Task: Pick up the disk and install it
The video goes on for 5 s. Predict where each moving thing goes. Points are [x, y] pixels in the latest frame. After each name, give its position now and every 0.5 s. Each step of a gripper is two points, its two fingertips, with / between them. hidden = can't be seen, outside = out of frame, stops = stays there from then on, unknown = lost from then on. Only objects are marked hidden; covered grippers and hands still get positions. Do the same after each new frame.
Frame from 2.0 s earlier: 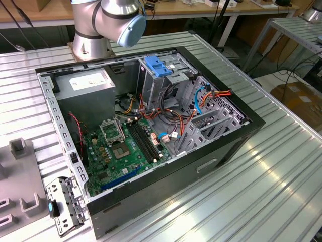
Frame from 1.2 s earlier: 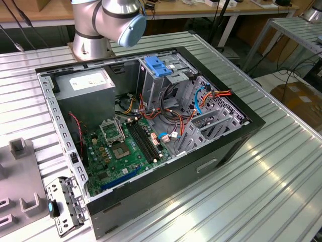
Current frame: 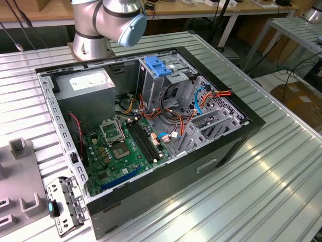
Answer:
hard disk in blue caddy: hidden hidden hidden [2, 82] [4, 76] [6, 70] [7, 64] [9, 58] [11, 53] [13, 51] [16, 48]

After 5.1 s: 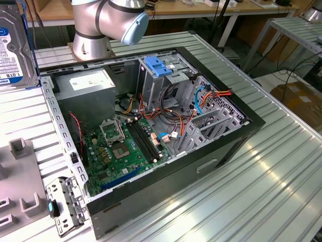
hard disk in blue caddy: [16, 48] [19, 47] [22, 47] [25, 46] [27, 46] [29, 46] [33, 45] [39, 45] [44, 44] [50, 44] [56, 44]
gripper: outside outside outside outside outside outside outside/[2, 35] [8, 25]/[11, 34] [21, 24]/[24, 33] [29, 24]/[32, 32] [33, 24]/[36, 32]

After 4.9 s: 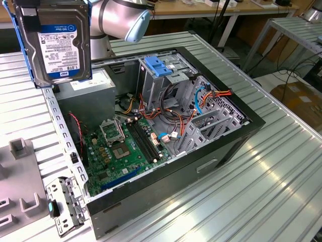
hard disk in blue caddy: [55, 44] [59, 43] [63, 43] [67, 42] [71, 42] [73, 43] [83, 43] [94, 44] [105, 44] stops
gripper: [32, 24]/[35, 32] [36, 24]/[39, 32] [40, 24]/[43, 32] [44, 24]/[48, 32] [48, 25]/[52, 33] [51, 25]/[55, 33] [61, 28]/[66, 37] [77, 28]/[82, 36] [86, 28]/[91, 36] stops

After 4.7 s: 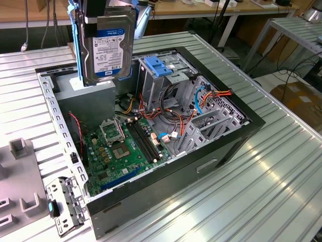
hard disk in blue caddy: [106, 44] [106, 45] [107, 46] [107, 47] [108, 48] [109, 49] [110, 50] [111, 52] [112, 53] [114, 54] [117, 54]
gripper: [86, 28]/[92, 36] [87, 29]/[92, 37] [88, 30]/[93, 38] [88, 31]/[93, 39] [89, 32]/[94, 40] [90, 33]/[95, 41] [90, 34]/[96, 43] [92, 36]/[97, 44] [93, 37]/[98, 46] [95, 37]/[101, 46] [98, 37]/[103, 46]

